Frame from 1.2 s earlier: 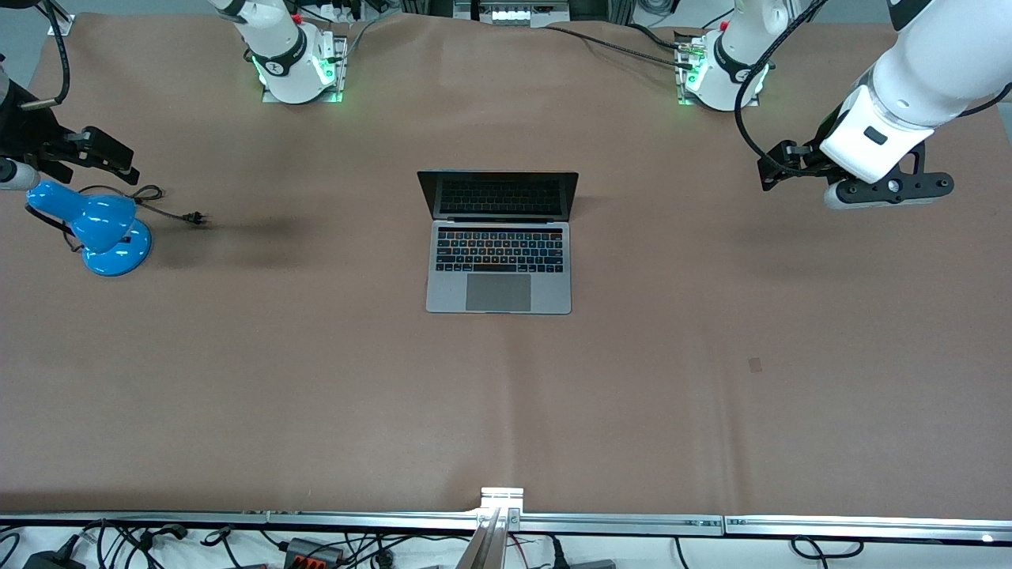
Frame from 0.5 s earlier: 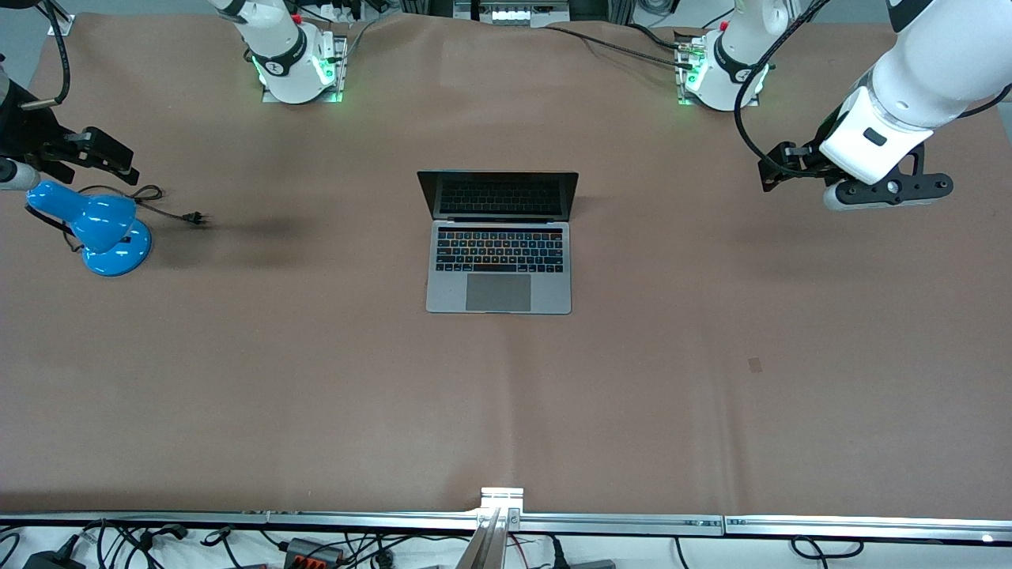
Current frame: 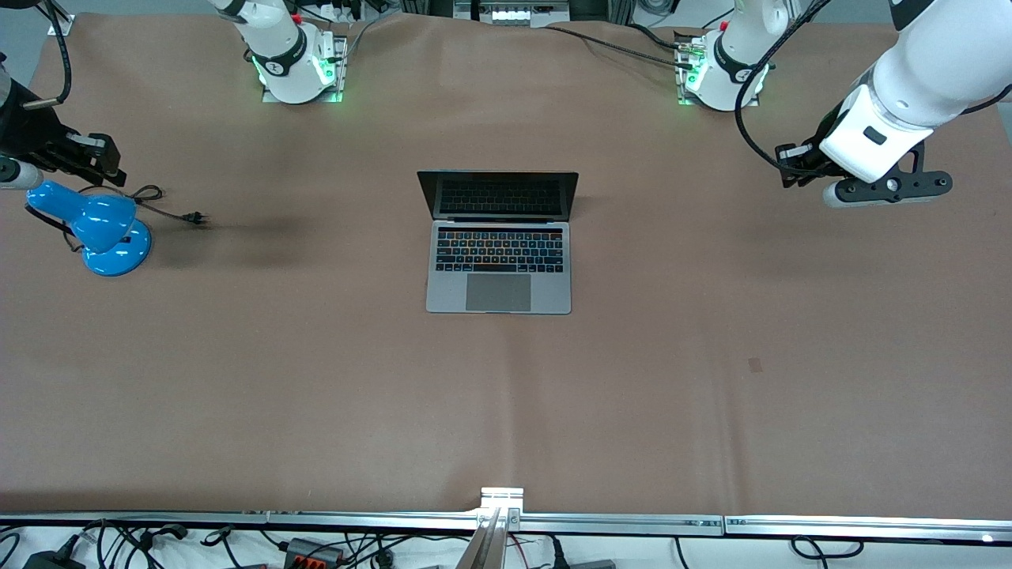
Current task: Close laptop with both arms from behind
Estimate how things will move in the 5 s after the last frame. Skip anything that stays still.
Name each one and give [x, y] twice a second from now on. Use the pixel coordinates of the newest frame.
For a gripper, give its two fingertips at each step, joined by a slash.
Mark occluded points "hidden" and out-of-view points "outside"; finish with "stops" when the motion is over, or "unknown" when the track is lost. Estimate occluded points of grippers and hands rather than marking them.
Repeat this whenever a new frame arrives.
silver laptop: [498, 242] [498, 242] [498, 242] [498, 242] [498, 242] [498, 246] [498, 257] [498, 266] stops
robot's left gripper: [783, 182]/[798, 181] [778, 172]/[778, 172] [715, 141]/[715, 141] [590, 120]/[590, 120] [567, 153]/[568, 153] [570, 175]/[570, 175] [572, 216]/[572, 216] [568, 248]/[569, 248] [567, 256]/[567, 256] [563, 268]/[563, 268] [560, 276]/[561, 276]
robot's right gripper: [102, 181]/[124, 181] [123, 176]/[123, 176] [248, 171]/[249, 171] [372, 150]/[373, 150] [438, 125]/[438, 125] [449, 165]/[449, 165] [446, 186]/[447, 185] [441, 221]/[441, 221] [447, 253]/[448, 253] [449, 269]/[450, 269] [450, 272]/[450, 272]

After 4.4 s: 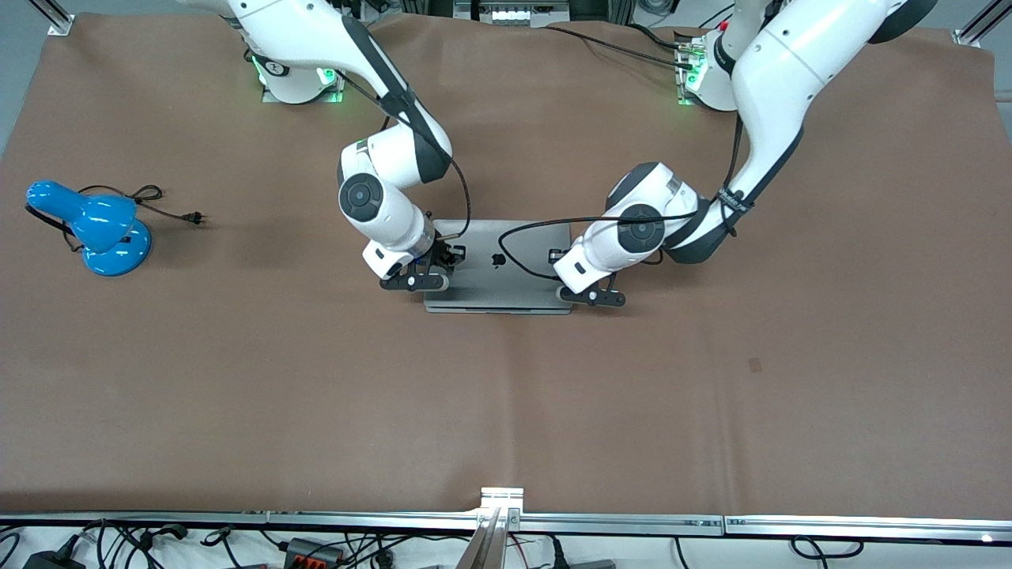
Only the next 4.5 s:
robot's left gripper: [565, 266]/[566, 266] [559, 274]/[559, 274] [590, 284]/[590, 284] [650, 276]/[651, 276] [763, 243]/[772, 244] [834, 197]/[885, 202] [832, 202]/[891, 205] [824, 204]/[881, 203] stops
robot's right gripper: [449, 267]/[450, 266] [450, 272]/[450, 272] [447, 278]/[447, 278] [389, 281]/[389, 281] [285, 259]/[287, 259] [194, 256]/[234, 255] [126, 270]/[183, 273] [65, 265]/[126, 268] [65, 239]/[128, 242] [79, 202]/[140, 204]

